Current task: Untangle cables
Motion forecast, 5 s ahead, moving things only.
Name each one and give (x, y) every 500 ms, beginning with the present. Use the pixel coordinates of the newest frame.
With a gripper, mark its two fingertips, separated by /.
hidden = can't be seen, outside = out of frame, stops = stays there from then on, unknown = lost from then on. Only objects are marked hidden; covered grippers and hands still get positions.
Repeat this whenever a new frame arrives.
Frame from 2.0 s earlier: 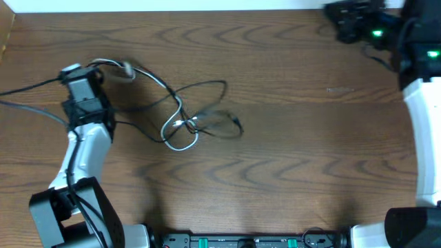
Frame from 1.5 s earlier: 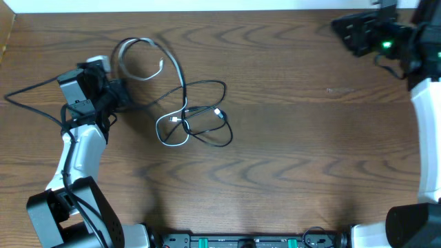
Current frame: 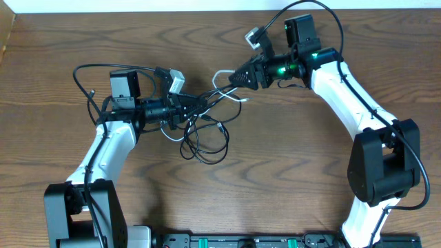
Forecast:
white cable: (205, 105) (214, 97) (227, 87) (258, 77) (292, 79) (312, 85) (309, 92) (306, 99) (260, 103) (220, 112) (213, 117)
black cable: (205, 124) (204, 118) (203, 113) (203, 112) (188, 119) (175, 124) (175, 125) (174, 125) (180, 124) (185, 123) (185, 123)
black cable: (203, 131) (202, 127) (201, 124) (201, 125) (184, 131) (171, 135) (170, 136) (170, 137) (177, 136) (182, 135) (182, 135)
left gripper: (206, 101)/(207, 104) (186, 98)/(187, 108) (166, 97)/(167, 112) (142, 102)/(146, 111) (101, 115)/(103, 122) (73, 124)/(75, 130) (73, 124)/(75, 130) (73, 125)/(75, 130) (94, 114)/(96, 119) (138, 100)/(142, 108) (160, 99)/(165, 110)
right gripper: (230, 81)/(229, 77) (247, 69)/(247, 65) (271, 58)/(270, 54) (318, 53)/(318, 49) (370, 58)/(370, 54) (402, 63)/(402, 59) outside outside (398, 90)/(383, 70) (337, 96)/(319, 77) (259, 101)/(243, 83)

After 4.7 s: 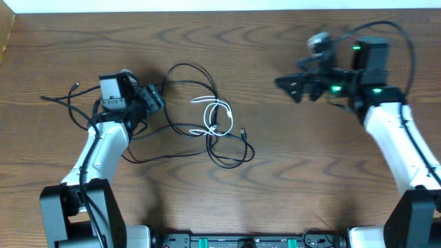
white cable: (213, 117) (213, 117) (213, 117) (213, 118) (214, 119) (214, 120) (215, 120) (215, 120) (225, 112) (242, 98) (253, 93)
black cable: (185, 123) (185, 123) (185, 123) (185, 123) (185, 123) (185, 123) (184, 123) (184, 123) (192, 120) (207, 115) (215, 112)
black cable: (182, 135) (182, 135) (182, 135) (182, 135) (182, 135) (182, 135) (182, 135) (181, 136) (191, 133) (207, 128) (217, 126)
left gripper: (158, 95)/(163, 105) (161, 102)/(165, 112) (165, 102)/(170, 113) (170, 102)/(175, 114) (171, 102)/(175, 114) (171, 102)/(175, 114) (171, 102)/(175, 114) (171, 102)/(176, 114) (173, 102)/(177, 113) (176, 101)/(180, 113) (189, 93)/(192, 102)
right gripper: (296, 101)/(276, 82) (235, 102)/(220, 84) (219, 105)/(211, 93) (204, 107)/(201, 103) (204, 108)/(201, 103) (203, 108)/(201, 104) (200, 108)/(198, 103) (197, 107)/(195, 103) (207, 92)/(206, 88) (225, 67)/(224, 63) (235, 56)/(235, 52)

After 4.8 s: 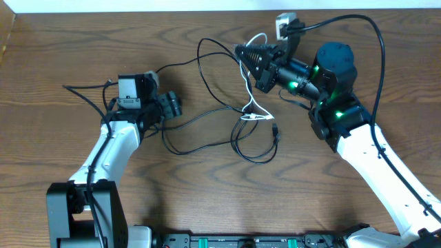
white cable: (252, 90) (256, 98) (256, 100) (256, 101) (254, 104) (256, 91) (263, 78) (295, 75) (325, 89) (360, 100) (409, 95)
black cable: (215, 112) (215, 112) (215, 112) (215, 112) (212, 115) (195, 125) (180, 134) (178, 135) (182, 138) (187, 140) (192, 143)
black cable: (217, 125) (217, 127) (217, 127) (217, 127) (216, 128) (196, 134) (178, 139) (175, 140) (177, 143) (180, 145) (185, 148)
left gripper: (178, 101)/(181, 112) (205, 80)/(207, 87) (234, 70)/(238, 75) (229, 54)/(234, 59) (230, 59)/(234, 65) (183, 80)/(185, 86) (141, 98)/(141, 105) (133, 101)/(134, 109) (132, 104)/(132, 111) (134, 105)/(134, 113) (147, 105)/(147, 112)
right gripper: (236, 52)/(236, 48) (235, 62)/(235, 59) (234, 64)/(234, 61) (232, 66)/(232, 63) (219, 77)/(219, 73) (265, 58)/(266, 53) (313, 40)/(313, 35) (345, 34)/(347, 29) outside outside outside

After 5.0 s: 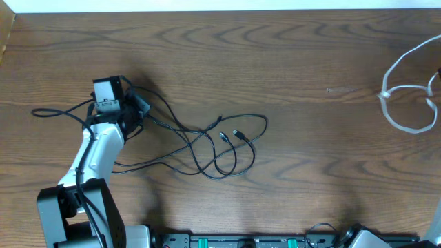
white cable: (409, 95) (411, 81) (412, 99) hidden hidden hidden hidden hidden hidden hidden hidden
right gripper: outside outside outside outside outside outside outside (413, 123)/(429, 109) (399, 143)/(416, 132) (413, 145)/(428, 132) (427, 149)/(438, 141)

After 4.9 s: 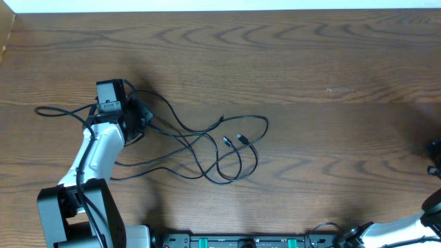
left gripper: (151, 112)/(150, 119) (151, 112)/(150, 119) (151, 112)/(150, 119) (151, 112)/(150, 119) (151, 112)/(150, 118) (154, 106)/(155, 114) (145, 106)/(145, 114) (127, 114)/(127, 122) (121, 118)/(121, 125) (123, 116)/(123, 123) (125, 115)/(125, 122)
right gripper: (427, 149)/(438, 141) outside outside outside (437, 115)/(435, 107) (335, 115)/(327, 101) (258, 130)/(246, 115) (225, 148)/(209, 134) (213, 150)/(194, 137) (201, 158)/(183, 145) (193, 154)/(181, 144)

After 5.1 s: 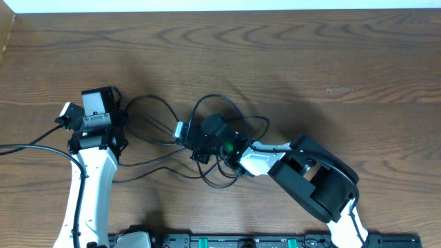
black cable: (186, 147) (186, 149) (186, 148) (194, 138) (236, 112) (240, 114) (240, 114) (240, 114) (240, 112) (241, 105) (239, 100)
black cable: (181, 154) (181, 155) (181, 154) (193, 143) (240, 110) (245, 110) (245, 110) (245, 110) (245, 110) (252, 101) (252, 103)
right gripper: (192, 152)/(181, 143) (187, 147)/(182, 143) (186, 145)/(183, 142) (209, 130)/(207, 126) (269, 110)/(266, 107) (271, 112)/(269, 110) (265, 106)/(261, 103) (265, 101)/(261, 97) (269, 92)/(265, 89) (283, 68)/(279, 64) (306, 50)/(303, 45)

